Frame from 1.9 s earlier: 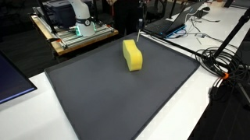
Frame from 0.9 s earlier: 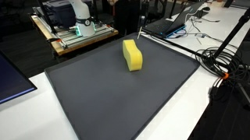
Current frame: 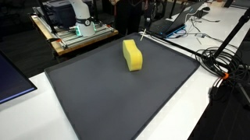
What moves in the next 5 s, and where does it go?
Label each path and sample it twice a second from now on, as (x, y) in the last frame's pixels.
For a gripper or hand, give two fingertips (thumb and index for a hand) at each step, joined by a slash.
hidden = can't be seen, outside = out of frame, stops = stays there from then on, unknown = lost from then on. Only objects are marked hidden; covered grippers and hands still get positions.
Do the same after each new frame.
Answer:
thin wooden stick: (143, 34) (146, 35) (149, 37) (153, 37) (153, 37) (149, 39) (146, 40) (144, 42) (136, 40) (128, 36) (125, 39)
black robot gripper: (145, 29)/(146, 28) (148, 31)/(149, 30) (152, 32)/(152, 31) (156, 32)/(156, 31) (156, 32)/(156, 31) (152, 34)/(151, 32) (149, 35)/(147, 34) (147, 37)/(144, 36) (137, 35)/(134, 35) (128, 31)/(126, 31) (125, 34)/(123, 34)
human hand on the right: outside (145, 2)/(148, 3) (145, 4)/(147, 7) (145, 5)/(146, 9) (145, 4)/(146, 8) (146, 2)/(147, 4) outside outside outside (143, 5)/(145, 8) (143, 5)/(144, 9)

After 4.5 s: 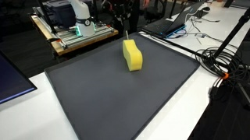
thin wooden stick: (127, 36) (125, 39) (122, 42) (122, 43) (121, 44) (121, 45) (124, 38) (128, 31) (132, 26) (136, 26) (136, 27)
black robot gripper: (128, 31)/(125, 31) (125, 34)/(122, 34) (122, 37)/(120, 37) (121, 38)/(119, 39) (120, 39)/(118, 39) (120, 40)/(118, 40) (123, 33)/(121, 34) (127, 26)/(125, 26) (132, 20)/(129, 21) (136, 21)/(134, 21) (137, 22)/(134, 22)
human hand on the right: (143, 5)/(145, 8) (143, 5)/(144, 9) (142, 6)/(143, 9) (142, 5)/(143, 9) (143, 5)/(144, 9) (144, 5)/(145, 8) (144, 5)/(145, 8) (144, 5)/(145, 8) (144, 4)/(146, 7) (146, 2)/(148, 4) (146, 3)/(147, 7)

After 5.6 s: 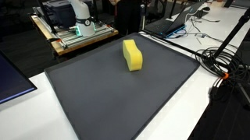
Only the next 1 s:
thin wooden stick: (144, 22) (141, 20) (133, 10)
black robot gripper: (145, 16)/(143, 16) (144, 14)/(141, 14) (135, 3)/(133, 3)
human hand on the right: (146, 1)/(148, 3) (146, 3)/(147, 6) (141, 6)/(141, 10)

